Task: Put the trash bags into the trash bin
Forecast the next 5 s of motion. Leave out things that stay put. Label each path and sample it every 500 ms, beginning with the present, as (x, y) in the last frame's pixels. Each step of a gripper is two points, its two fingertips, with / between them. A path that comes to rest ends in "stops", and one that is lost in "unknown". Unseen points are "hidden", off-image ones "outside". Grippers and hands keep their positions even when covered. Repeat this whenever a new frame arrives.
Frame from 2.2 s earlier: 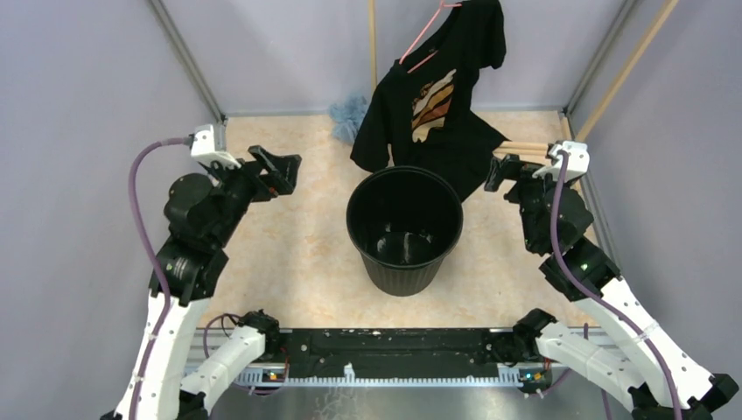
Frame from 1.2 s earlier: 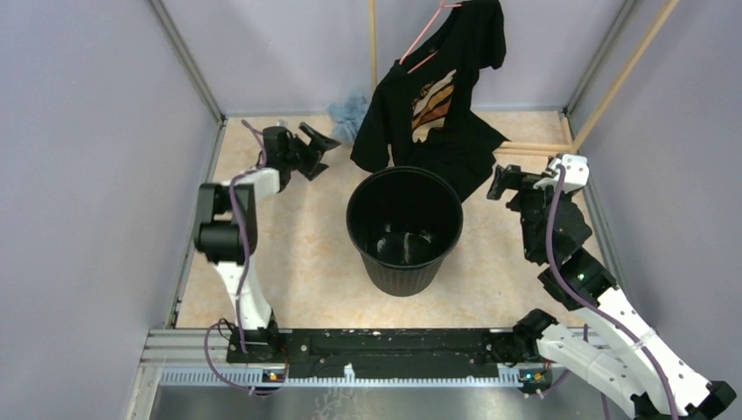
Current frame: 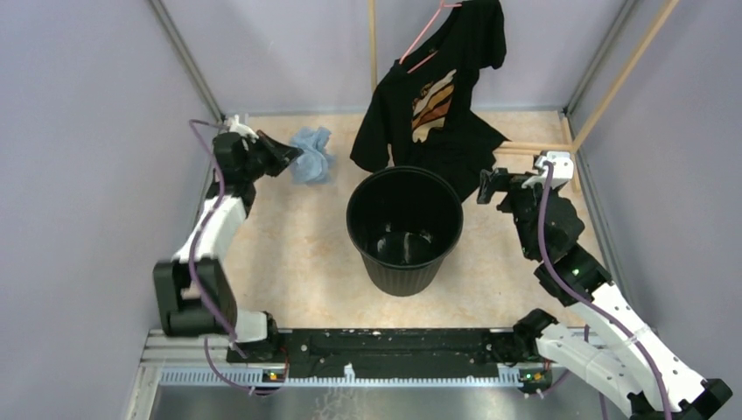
light blue plastic trash bag: (311, 157) (304, 180) (320, 226) (377, 241) (415, 244) (386, 234) (364, 231) (374, 223) (383, 203) (390, 195) (390, 199)
black trash bin: (405, 229) (405, 229) (405, 229) (458, 223) (505, 219) (512, 217) stops
robot's left gripper: (301, 150)/(301, 150) (289, 178)/(289, 178) (309, 225)/(309, 225) (381, 246)/(381, 246) (447, 233)/(447, 233) (373, 229)/(373, 229) (362, 235)/(362, 235) (366, 234)/(366, 234) (327, 215)/(337, 219) (341, 222)/(362, 234) (359, 222)/(377, 225)
robot's right gripper: (484, 170)/(525, 171) (458, 169)/(496, 155) (461, 173)/(497, 156) (469, 177)/(505, 157) (474, 182)/(510, 159) (416, 184)/(438, 155) (399, 195)/(413, 172) (390, 197)/(391, 194) (427, 168)/(427, 167) (413, 168)/(413, 168) (404, 176)/(405, 176)

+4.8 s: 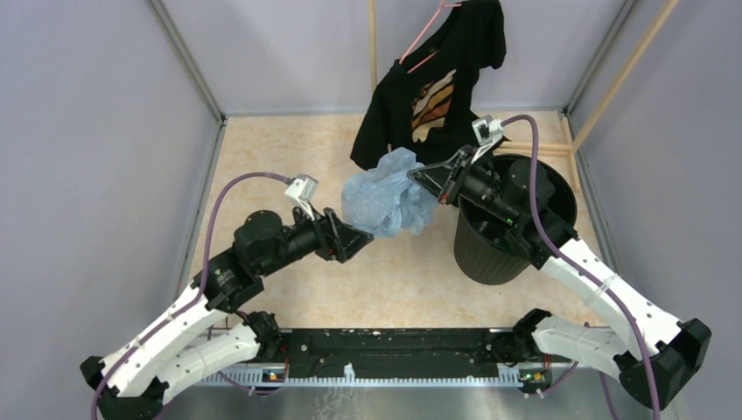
light blue plastic trash bag: (388, 195) (388, 206) (353, 230) (349, 236) (357, 227) (352, 244) (359, 248) (386, 236) (391, 245) (389, 254) (388, 256)
robot's left gripper: (353, 227)/(372, 235) (361, 219)/(368, 220) (344, 211)/(344, 211) (334, 217)/(334, 217) (341, 208)/(341, 208) (341, 210)/(341, 210) (305, 217)/(338, 215) (330, 229)/(359, 232) (343, 222)/(365, 224) (344, 236)/(367, 228) (349, 236)/(371, 226)
robot's right gripper: (409, 171)/(409, 171) (403, 184)/(403, 184) (387, 210)/(392, 206) (374, 247)/(394, 216) (354, 255)/(372, 216) (353, 226)/(353, 226) (370, 218)/(371, 218) (379, 188)/(380, 188) (362, 224)/(362, 223) (359, 248)/(359, 247) (354, 258)/(354, 257)

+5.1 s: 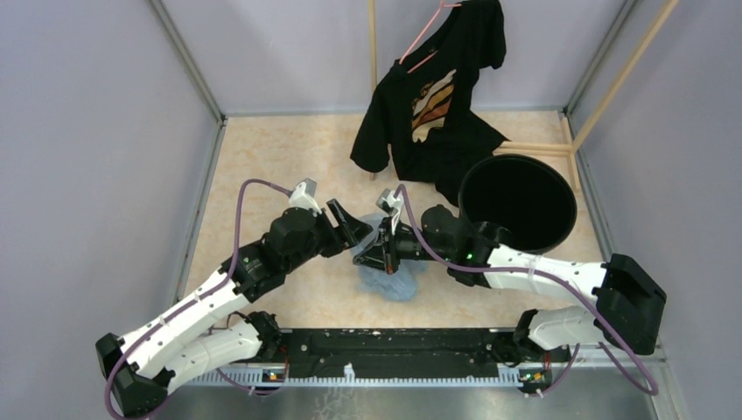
light blue plastic trash bag: (388, 256) (366, 251) (344, 249) (329, 251) (319, 252) (337, 232) (340, 255) (354, 262) (371, 277) stops
robot's left gripper: (351, 235)/(370, 227) (342, 234)/(342, 234) (296, 242)/(296, 242) (286, 246)/(286, 246) (285, 247)/(285, 247) (333, 241)/(333, 241) (325, 274)/(325, 274) (324, 278)/(324, 278) (322, 282)/(322, 282) (321, 280)/(321, 280) (321, 273)/(321, 273)
robot's right gripper: (353, 260)/(353, 260) (356, 270)/(368, 254) (384, 246)/(410, 230) (362, 249)/(389, 240) (349, 250)/(350, 250) (377, 208)/(378, 208) (344, 283)/(360, 264) (345, 262)/(360, 240) (374, 242)/(392, 225) (379, 284)/(389, 252) (401, 282)/(405, 244)

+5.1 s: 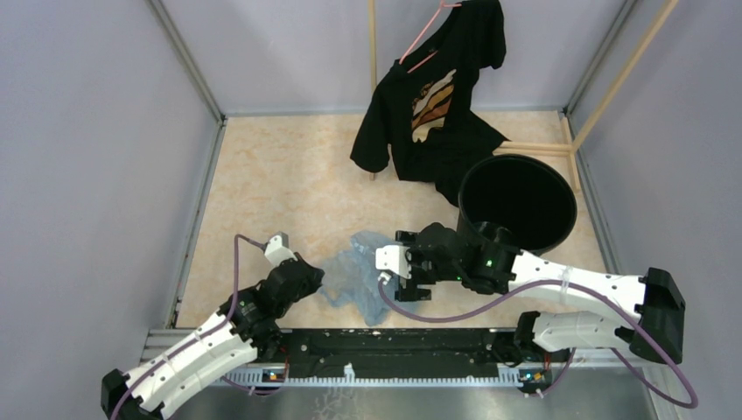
light blue plastic trash bag: (366, 276) (368, 276) (373, 273) (358, 216) (354, 201) (367, 222) (364, 114) (354, 198) (353, 191) (370, 212) (358, 219)
robot's left gripper: (321, 271)/(321, 271) (321, 270)/(321, 270) (321, 270)/(321, 270) (314, 265)/(314, 265) (238, 144)/(238, 144) (330, 219)/(330, 219) (329, 218)/(329, 218) (271, 130)/(271, 130) (308, 231)/(308, 231) (318, 228)/(318, 228) (319, 52)/(319, 52)
robot's right gripper: (402, 286)/(402, 248) (401, 282)/(397, 263) (405, 252)/(405, 251) (421, 235)/(421, 235) (438, 98)/(439, 98) (389, 213)/(390, 213) (379, 207)/(379, 207) (419, 115)/(419, 114) (400, 219)/(400, 218) (404, 185)/(405, 184) (441, 42)/(442, 41)

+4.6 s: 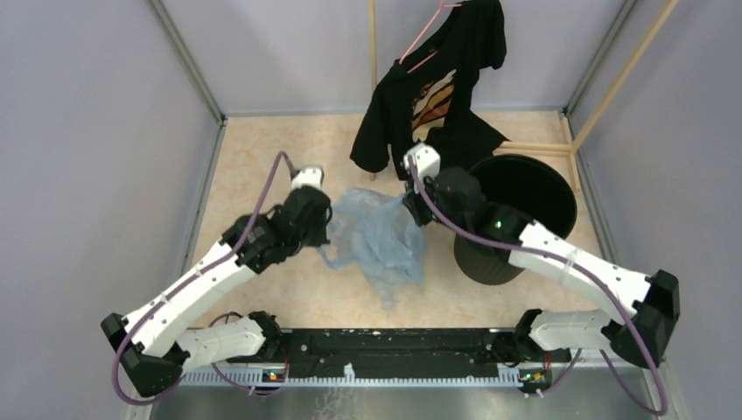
light blue plastic trash bag: (376, 238) (352, 212) (376, 139) (354, 177) (344, 156) (352, 112) (341, 194) (344, 224) (345, 250) (345, 264) (349, 256)
black trash bin: (512, 217) (512, 217) (526, 210) (532, 208) stops
robot's left gripper: (321, 227)/(321, 227) (285, 129)/(285, 129) (330, 177)/(330, 177) (308, 202)/(308, 202) (314, 73)/(314, 73) (330, 200)/(330, 200) (259, 169)/(259, 169) (284, 214)/(284, 214) (358, 220)/(358, 220) (361, 217)/(361, 217) (370, 212)/(370, 212)
robot's right gripper: (403, 197)/(403, 197) (471, 101)/(471, 100) (398, 131)/(398, 131) (396, 190)/(397, 190) (390, 72)/(390, 72) (389, 190)/(390, 190) (420, 150)/(420, 149) (407, 199)/(407, 198) (354, 231)/(356, 229) (354, 241)/(363, 230) (347, 253)/(360, 239)

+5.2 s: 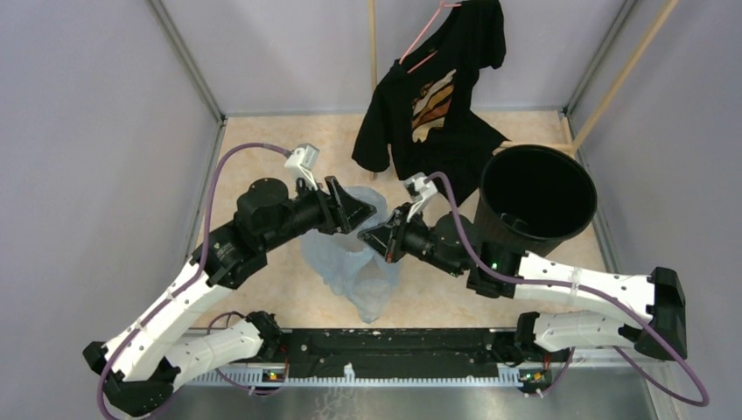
light blue plastic trash bag: (351, 251) (363, 238) (369, 236) (366, 228) (344, 224) (317, 231) (329, 231) (336, 234) (300, 211) (259, 181) (249, 155)
black trash bin: (532, 208) (532, 208) (532, 208) (532, 208) (532, 208) (532, 208) (529, 209) (520, 210) (467, 208) (405, 203) (384, 201)
robot's left gripper: (356, 206)/(374, 208) (348, 214)/(373, 223) (367, 226)/(378, 230) (353, 212)/(353, 212) (318, 214)/(318, 214) (316, 217)/(316, 217) (317, 219)/(317, 219) (316, 222)/(316, 222) (306, 219)/(306, 219) (253, 183)/(253, 183) (299, 117)/(299, 117)
robot's right gripper: (359, 233)/(359, 233) (361, 201)/(361, 201) (359, 199)/(360, 199) (395, 213)/(425, 201) (461, 196)/(500, 186) (460, 205)/(496, 194) (448, 214)/(472, 204) (447, 211)/(457, 207) (382, 234)/(386, 230) (351, 248)/(365, 232) (417, 209)/(441, 187)

